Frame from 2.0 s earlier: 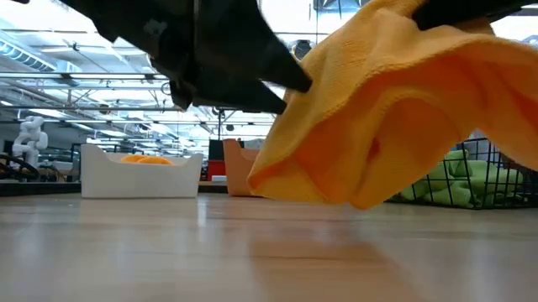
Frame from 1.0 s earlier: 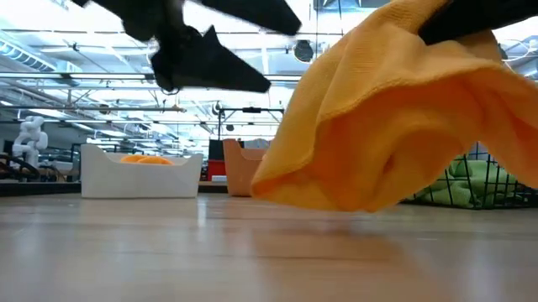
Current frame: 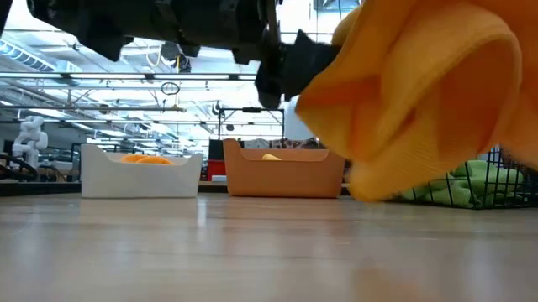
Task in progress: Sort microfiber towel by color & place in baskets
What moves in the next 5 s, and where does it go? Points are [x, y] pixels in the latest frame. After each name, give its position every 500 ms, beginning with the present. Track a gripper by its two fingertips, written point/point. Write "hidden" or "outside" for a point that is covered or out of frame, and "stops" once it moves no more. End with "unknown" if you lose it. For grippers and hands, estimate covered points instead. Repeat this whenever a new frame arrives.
orange microfiber towel: [437, 88] [441, 71] [450, 75] [454, 59] [441, 21] [414, 36] [390, 48] [388, 53] [379, 56] [367, 59] [307, 63]
robot's left gripper: [384, 63]/outside outside [402, 18]/[403, 15] outside outside outside outside [307, 40]/outside [400, 27]/outside outside [332, 42]/[333, 40]
robot's right gripper: [422, 35]/[421, 35] [407, 27]/[407, 27] outside/[446, 10] outside/[481, 44] outside outside outside outside outside outside [440, 16]/[416, 40]

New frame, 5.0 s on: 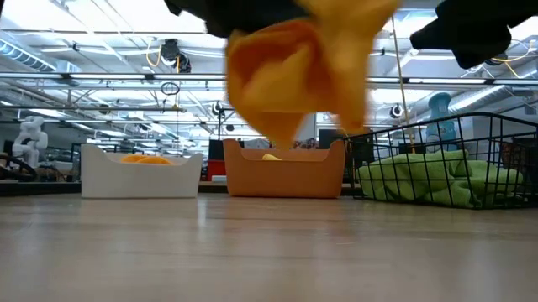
orange microfiber towel: [307, 63] [163, 81] [140, 131] [141, 153] [140, 148] [140, 150] [143, 161] [136, 157] stops
robot's left gripper: [332, 42]/[333, 40] [177, 81]/[178, 80] [145, 132]/[145, 132] [145, 161]/[145, 164] [152, 120]/[152, 124] [157, 136]/[156, 138] [150, 167]/[150, 168] [164, 132]/[164, 133] [169, 173]/[170, 175] [164, 117]/[165, 116] [137, 152]/[137, 152]
robot's right gripper: [440, 16]/[416, 40] [446, 15]/[415, 30] [413, 41]/[395, 42] [416, 49]/[399, 51] [418, 58]/[401, 59] [413, 57]/[397, 58] [409, 59]/[395, 60] [402, 63]/[390, 63] [406, 69]/[393, 69] [412, 69]/[396, 69] [407, 50]/[392, 54]

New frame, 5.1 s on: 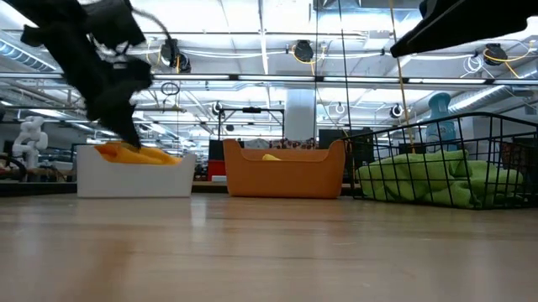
robot's left gripper: [140, 148]/[141, 148] [172, 80]/[172, 79] [161, 85]/[161, 84] [153, 88]/[152, 87] [151, 82]/[150, 82] [146, 75]/[145, 75] [141, 83]/[141, 83] [137, 80]/[137, 79] [138, 80]/[137, 79] [139, 88]/[138, 88] [144, 82]/[144, 82]
robot's right gripper: [409, 48]/[394, 53] [446, 10]/[432, 16] [475, 35]/[475, 35] [503, 49]/[503, 50] [524, 63]/[524, 63] [525, 69]/[525, 69] outside [536, 27]/[535, 27] [480, 48]/[480, 48] [453, 59]/[453, 59] [451, 60]/[451, 60]

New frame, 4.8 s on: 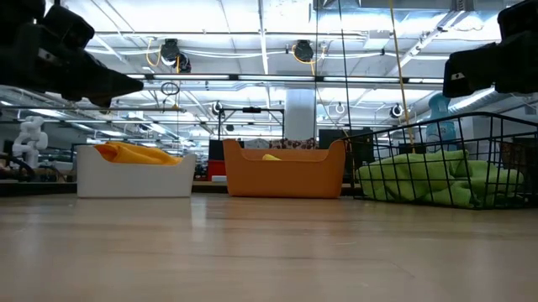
robot's left gripper: [141, 87]/[141, 87] [142, 85]/[142, 85] [134, 71]/[134, 71] stops
robot's right gripper: [452, 60]/[452, 60] [450, 61]/[450, 61] [450, 61]/[450, 61] [438, 70]/[438, 70] stops

